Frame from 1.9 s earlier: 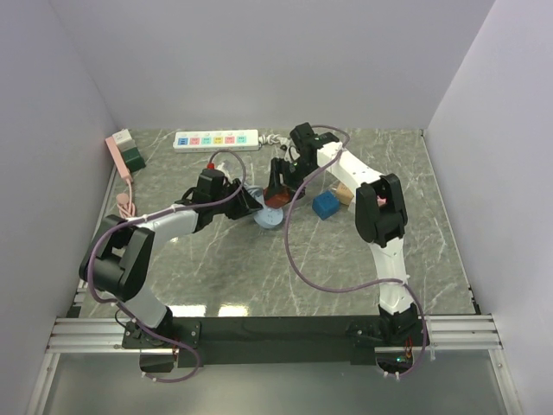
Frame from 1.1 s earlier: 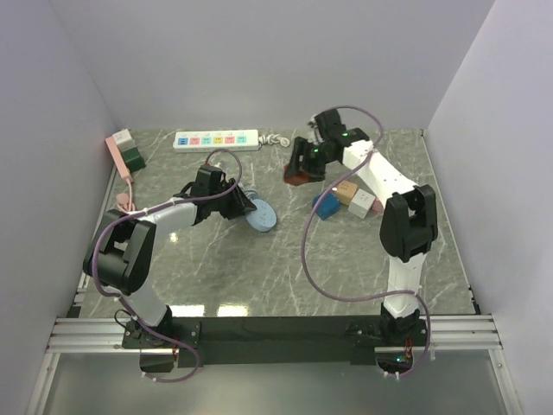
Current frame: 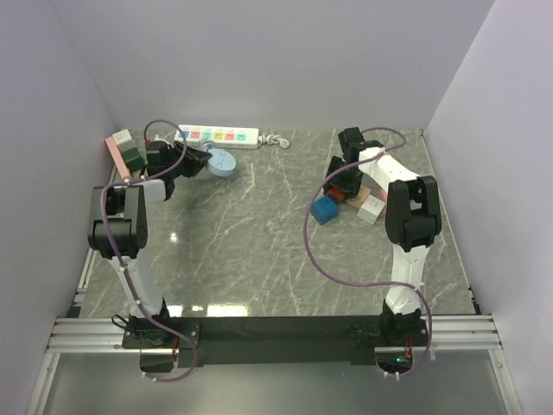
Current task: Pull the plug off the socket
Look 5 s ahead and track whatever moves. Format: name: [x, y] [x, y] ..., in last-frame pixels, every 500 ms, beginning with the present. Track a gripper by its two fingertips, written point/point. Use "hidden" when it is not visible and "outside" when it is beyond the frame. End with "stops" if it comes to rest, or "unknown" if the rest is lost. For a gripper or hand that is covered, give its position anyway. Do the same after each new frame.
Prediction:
round light blue socket: [220, 163] [215, 138] [211, 143] [206, 146] [201, 149] stops
pink power strip: [118, 158] [118, 158] [118, 158] [119, 159] [119, 161] [121, 161] [130, 169] [143, 185] [145, 186] [146, 187] [167, 195]
dark green cube plug: [132, 159] [132, 159] [132, 159] [132, 159] [132, 159] [133, 159] [143, 165] [156, 179] [157, 179] [158, 179] [179, 187]
white cube plug with print: [124, 141] [124, 141] [124, 141] [124, 141] [124, 141] [124, 141] [124, 140] hidden hidden [139, 164] [163, 170]
robot's left gripper: [207, 159]/[210, 154] [204, 139]/[204, 134] [199, 144]/[199, 124] [158, 125]/[171, 101] [110, 175]/[125, 152] [110, 177]/[122, 155] [124, 180]/[134, 157] [162, 208]/[177, 186] [132, 184]/[147, 161] [128, 193]/[140, 174] [148, 188]/[153, 182]
robot's right gripper: [326, 193]/[343, 199] [324, 188]/[347, 198] [317, 179]/[342, 189] [306, 184]/[331, 193] [293, 186]/[318, 193] [287, 187]/[311, 195] [285, 187]/[309, 194] [284, 188]/[307, 196] [284, 190]/[308, 198] stops

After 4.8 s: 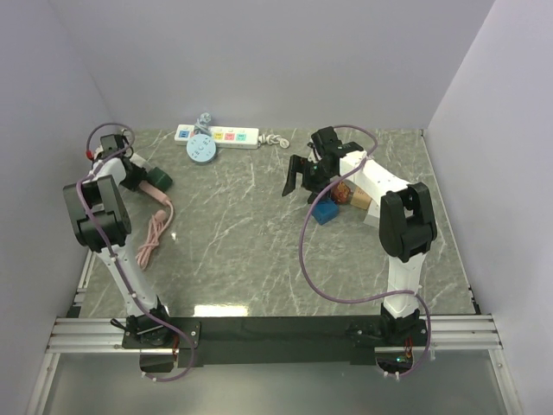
dark red cube plug: [340, 193] [340, 193] hidden hidden [340, 193] hidden hidden hidden [340, 193] [348, 194] [360, 195]
pink power strip: [148, 188] [205, 208] [229, 216] [237, 218] [243, 221] [249, 224] [256, 221] [258, 224] [252, 224] [247, 224] [249, 227]
dark green cube plug: [160, 180] [219, 202] [242, 209] [249, 210] [254, 213] [260, 215] [268, 212] [269, 216] [300, 191] [326, 185] [334, 190]
white cube plug with print: [140, 165] [209, 179] [235, 184] [242, 184] [245, 187] [250, 190] [256, 186] [258, 190] [254, 191] [251, 193] [255, 196]
tan cube plug: [362, 197] [362, 197] hidden [362, 197] [362, 197] hidden hidden hidden [362, 197] [370, 196] [379, 194]
robot's left gripper: [140, 187]/[144, 181] [200, 197]/[205, 193] [230, 207]/[236, 203] [236, 207]/[241, 203] [241, 209]/[247, 205] [245, 212]/[251, 208] [251, 209]/[256, 205] [254, 213]/[259, 209] [246, 213]/[251, 209] [244, 215]/[249, 211] [247, 218]/[253, 215]
robot's right gripper: [284, 195]/[307, 202] [261, 195]/[281, 199] [244, 212]/[264, 219] [241, 216]/[262, 222] [240, 218]/[253, 222] [248, 220]/[261, 225] [255, 217]/[268, 220] [257, 222]/[272, 224] [287, 183]/[302, 188] [315, 190]/[331, 195] [321, 181]/[346, 189]

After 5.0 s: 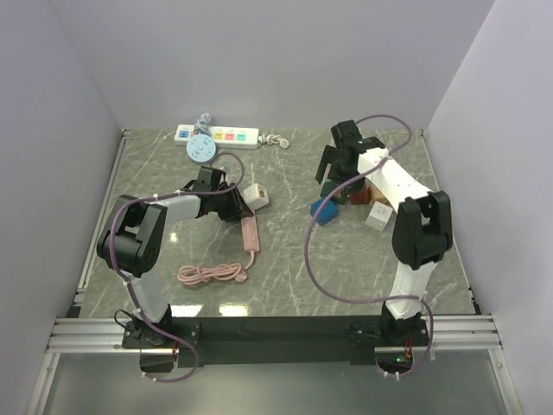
pink power strip: [249, 227] [249, 227] [251, 229] [254, 231] [261, 229] [264, 232] [268, 229] [267, 228] [255, 220] [233, 184] [199, 147]
white cube plug with print: [255, 196] [256, 197] [259, 200] [262, 202] [271, 202] [274, 205] [281, 202] [280, 201] [298, 205] [321, 204] [317, 216]
blue cube plug: [324, 210] [324, 210] [324, 210] [324, 210] [324, 210] [324, 210] [324, 210] [324, 210] [326, 210] [344, 208] [351, 209]
robot's left gripper: [247, 218]/[252, 214] [247, 218]/[253, 215] [249, 220]/[255, 217] [251, 222]/[256, 218] [260, 217]/[266, 215] [262, 224]/[267, 221] [267, 220]/[272, 218] [266, 221]/[271, 218] [254, 219]/[260, 215] [229, 181]/[234, 176] [193, 143]/[194, 137]
robot's right gripper: [321, 183]/[346, 192] [264, 187]/[287, 192] [247, 197]/[268, 204] [250, 203]/[264, 207] [262, 200]/[275, 206] [263, 205]/[277, 210] [271, 203]/[283, 210] [269, 202]/[283, 208] [288, 209]/[303, 215] [311, 200]/[328, 208] [312, 200]/[334, 210]

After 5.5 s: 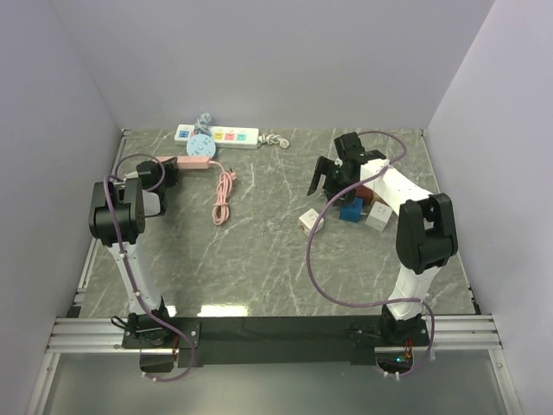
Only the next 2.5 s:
white cube plug with print: [311, 221] [312, 222] [311, 221] [336, 214] [345, 211] [345, 211]
blue cube plug: [351, 209] [351, 209] [351, 209] [363, 209] [367, 210] [367, 210]
robot's left gripper: [177, 164]/[175, 157] [175, 170]/[168, 147] [180, 171]/[181, 147] [193, 189]/[202, 168] [193, 184]/[209, 169] [182, 167]/[202, 161]
robot's right gripper: [309, 194]/[333, 204] [295, 204]/[315, 209] [292, 232]/[292, 232] [323, 217]/[323, 217] [323, 189]/[342, 197] [356, 185]/[382, 194]

